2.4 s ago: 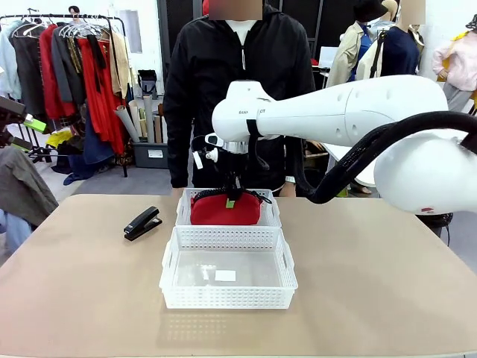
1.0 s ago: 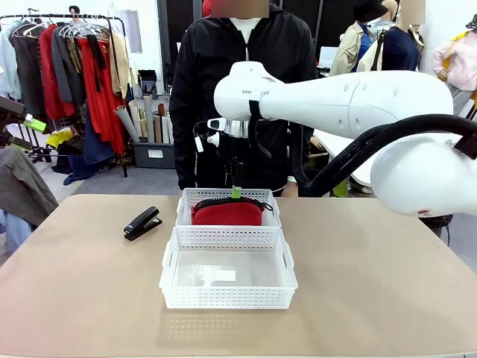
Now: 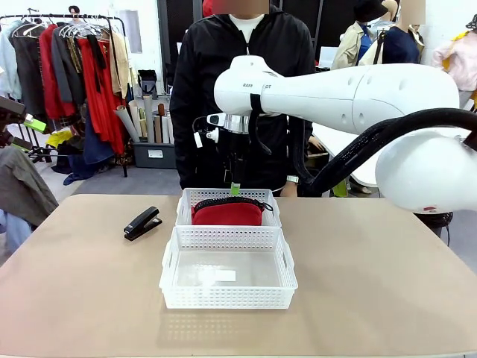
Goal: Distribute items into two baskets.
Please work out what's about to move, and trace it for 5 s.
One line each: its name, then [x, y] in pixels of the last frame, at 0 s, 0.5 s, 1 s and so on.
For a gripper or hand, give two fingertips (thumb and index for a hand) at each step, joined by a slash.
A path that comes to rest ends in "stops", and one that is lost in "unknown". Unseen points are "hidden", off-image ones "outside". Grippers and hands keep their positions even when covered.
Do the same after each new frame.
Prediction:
hand on the left: outside outside outside outside outside outside outside outside [199, 180]/[189, 189] [180, 163]/[161, 173] [176, 168]/[158, 181]
hand on the right: [281, 205]/[285, 214] [282, 205]/[286, 214] [283, 205]/[287, 214] [283, 205]/[288, 214] [285, 206]/[289, 215] [285, 206]/[289, 215] [283, 206]/[288, 215] [282, 206]/[286, 215] [279, 206]/[283, 215] [274, 205]/[278, 214] [270, 203]/[275, 212]
robot's right gripper: [230, 182]/[234, 194] [230, 182]/[234, 194] [233, 178]/[236, 190] [259, 161]/[260, 166] [289, 149]/[288, 143] [334, 158]/[330, 147] [363, 153]/[365, 141] [375, 155]/[380, 141] [383, 151]/[388, 137] stops

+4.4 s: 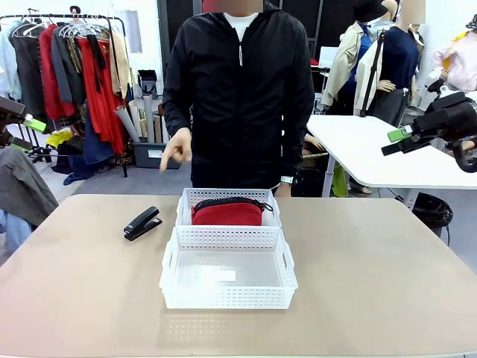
hand on the left: [180, 162]/[162, 172] [177, 167]/[159, 179] [174, 172]/[156, 187] [172, 175]/[153, 191] [172, 176]/[154, 191] [176, 175]/[157, 190] [179, 174]/[161, 189] stops
robot's left gripper: [43, 130]/[31, 146] [43, 130]/[31, 146] [43, 130]/[31, 146] [43, 130]/[31, 146] [53, 133]/[41, 149] [74, 144]/[61, 155] [98, 151]/[83, 157] [120, 162]/[105, 164] [139, 178]/[122, 174] [143, 194]/[128, 186] [146, 208]/[132, 198]

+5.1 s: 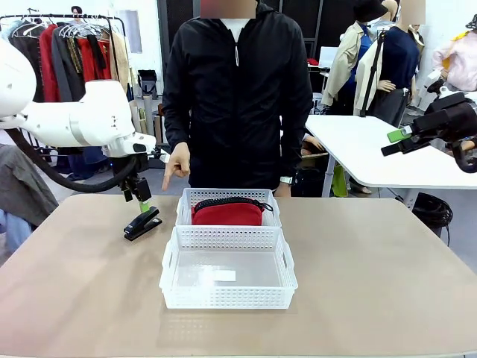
black stapler: [142, 224] [142, 224] [142, 224] [142, 224] [142, 223] [142, 223] [142, 220] [122, 194] [105, 178] [100, 170] [101, 170]
hand on the left: [183, 175]/[164, 190] [183, 176]/[164, 191] [183, 176]/[164, 191] [187, 178]/[172, 188] [198, 180]/[192, 179] [188, 207]/[183, 214] [189, 210]/[184, 217] [190, 210]/[185, 218] [191, 211]/[186, 219] [191, 211]/[187, 218] [196, 207]/[192, 215]
robot's left gripper: [145, 210]/[131, 200] [146, 222]/[132, 212] [145, 231]/[132, 219] [145, 234]/[134, 224] [142, 233]/[137, 228] [142, 232]/[137, 228] [141, 229]/[136, 225] [122, 202]/[117, 197] [101, 186]/[97, 181] [99, 176]/[97, 171] [96, 178]/[94, 173]

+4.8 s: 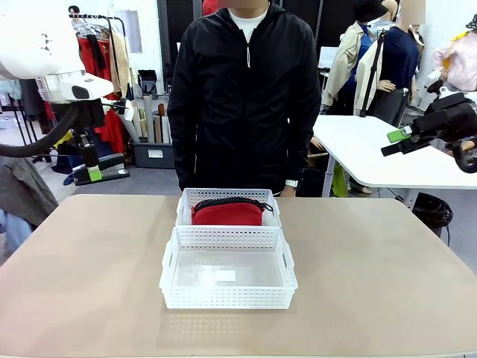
black stapler: [101, 170] [101, 170] [102, 170] [102, 170] [102, 170] [102, 170] [102, 170] [100, 174] [94, 184] [93, 196] [93, 209]
hand on the left: [192, 210]/[188, 218] [203, 202]/[198, 210] [213, 195]/[208, 203] [234, 172]/[231, 183] [241, 180]/[234, 198] [237, 191]/[226, 213] [234, 189]/[222, 211] [230, 190]/[218, 212] [228, 192]/[217, 214] [230, 195]/[218, 216] [232, 198]/[220, 219]
hand on the right: [279, 207]/[284, 216] [281, 207]/[285, 216] [282, 207]/[286, 216] [280, 206]/[285, 215] [277, 203]/[282, 212] [272, 201]/[277, 210] [268, 201]/[273, 210] [268, 204]/[273, 213] [271, 204]/[275, 213] [275, 206]/[279, 215] [280, 208]/[284, 217]
robot's left gripper: [97, 179]/[95, 173] [97, 177]/[95, 172] [97, 179]/[96, 174] [97, 179]/[96, 174] [97, 179]/[96, 174] [97, 179]/[96, 174] [97, 179]/[96, 174] [97, 179]/[96, 174] [91, 190]/[90, 184] [86, 209]/[86, 202] [83, 222]/[83, 213]

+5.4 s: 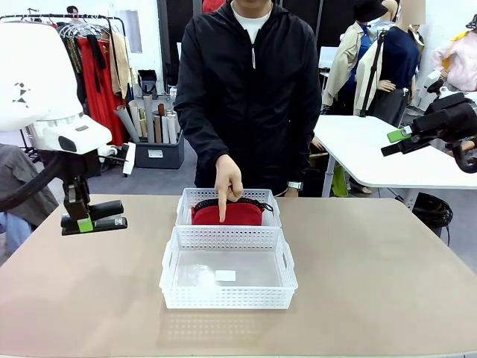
black stapler: [94, 219] [116, 226] [141, 231] [174, 231] [208, 237] [224, 248] [236, 260] [235, 266] [234, 272] stops
robot's left gripper: [87, 230]/[88, 220] [106, 239]/[106, 229] [135, 242]/[136, 233] [171, 240]/[171, 231] [201, 246]/[201, 237] [227, 253]/[227, 244] [233, 269]/[234, 260] [235, 276]/[236, 267] [231, 281]/[232, 272] [229, 281]/[230, 267] [220, 266]/[220, 243]

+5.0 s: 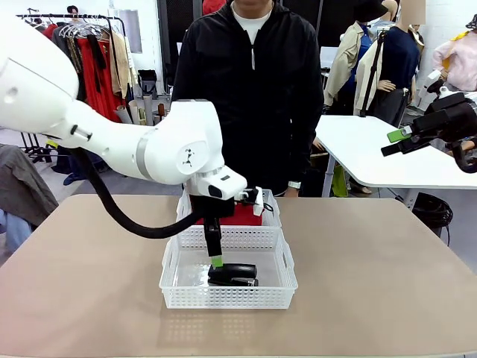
hand on the right: [283, 209]/[288, 218] [285, 209]/[290, 218] [288, 210]/[293, 219] [291, 210]/[295, 219] [293, 211]/[298, 220] stops
robot's left gripper: [220, 266]/[220, 243] [216, 256]/[213, 234] [218, 259]/[215, 236] [218, 258]/[215, 235] [218, 257]/[215, 234] [199, 206]/[190, 194] [143, 159]/[132, 160] [101, 149]/[93, 153] [76, 145]/[71, 150] [75, 142]/[70, 148] [72, 143]/[68, 149]
robot's right gripper: [383, 153]/[388, 139] [383, 153]/[388, 139] [383, 153]/[388, 139] [383, 153]/[388, 139] [383, 153]/[388, 139] [383, 153]/[389, 139] [383, 153]/[389, 139] [383, 153]/[389, 139] [383, 153]/[389, 139] [388, 157]/[394, 142] [391, 161]/[397, 145]

